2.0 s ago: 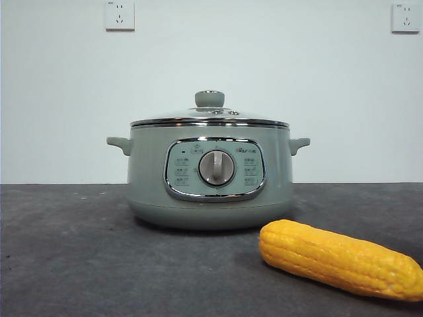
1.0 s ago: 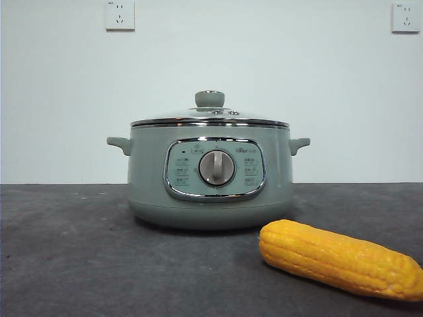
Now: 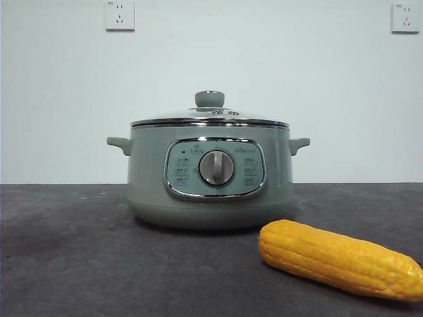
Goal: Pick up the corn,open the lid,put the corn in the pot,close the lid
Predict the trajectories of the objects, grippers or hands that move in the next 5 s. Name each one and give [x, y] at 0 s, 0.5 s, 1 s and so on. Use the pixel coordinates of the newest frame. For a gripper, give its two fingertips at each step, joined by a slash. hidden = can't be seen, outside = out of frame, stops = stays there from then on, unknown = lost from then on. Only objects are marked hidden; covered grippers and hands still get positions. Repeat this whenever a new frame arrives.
yellow corn cob: [341, 260] [341, 260] [341, 260] [341, 260] [341, 260] [341, 261] [368, 157] [400, 30] [405, 4] [407, 3] [408, 3]
left gripper: outside outside [5, 9]/[8, 6] [9, 24]/[11, 20] [10, 28]/[12, 24] [10, 28]/[12, 24] [23, 59]/[25, 55] [102, 32]/[106, 28] [157, 39]/[165, 32] [179, 71]/[214, 58] [188, 96]/[231, 84]
right gripper: outside [383, 4]/[422, 53] [347, 69]/[404, 113] [304, 166]/[364, 178] [293, 239]/[354, 231] [314, 268]/[348, 252] [358, 162]/[391, 153] [402, 32]/[422, 24] outside outside outside

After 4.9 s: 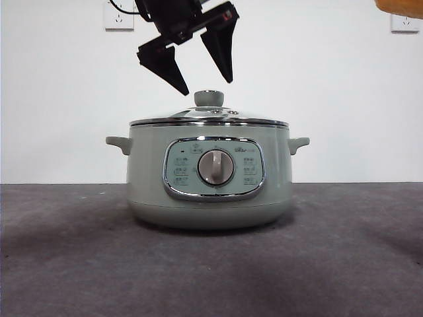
yellow corn cob: [408, 3] [409, 3] [412, 5] [414, 5] [405, 6] [371, 13] [283, 25] [203, 84] hidden hidden hidden
glass pot lid with green knob: [210, 112] [210, 112] [210, 112] [210, 112] [212, 97] [201, 72] [153, 58] [80, 67] [69, 67] [75, 67] [102, 65]
left gripper: [187, 94]/[230, 82] [193, 102]/[236, 93] [196, 104]/[228, 98] [198, 105]/[223, 102] [200, 86]/[225, 83] [189, 57]/[214, 55] [145, 41]/[168, 42] [75, 49]/[99, 52] [61, 52]/[86, 52] [67, 51]/[92, 51] [93, 48]/[119, 47]
right gripper: outside outside outside outside outside outside [259, 21]/[304, 17] [189, 85]/[217, 81] [197, 150]/[223, 149] [195, 147]/[227, 146] [188, 123]/[245, 127]

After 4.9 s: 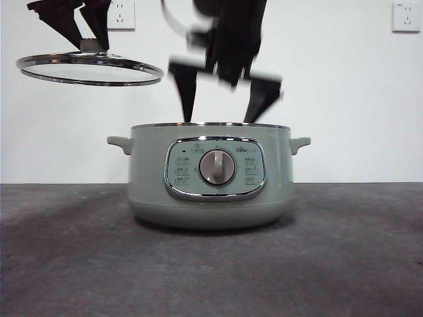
glass pot lid with green knob: [90, 66] [148, 59] [196, 59] [204, 88] [210, 103] [211, 109] [211, 112] stops
left gripper: [83, 50]/[107, 50] [136, 40]/[163, 39] [180, 38]/[210, 38] [190, 70]/[219, 70] [196, 86]/[225, 87] [199, 98]/[226, 97] [198, 106]/[228, 103] [172, 65]/[203, 64] [134, 0]/[161, 3] outside outside

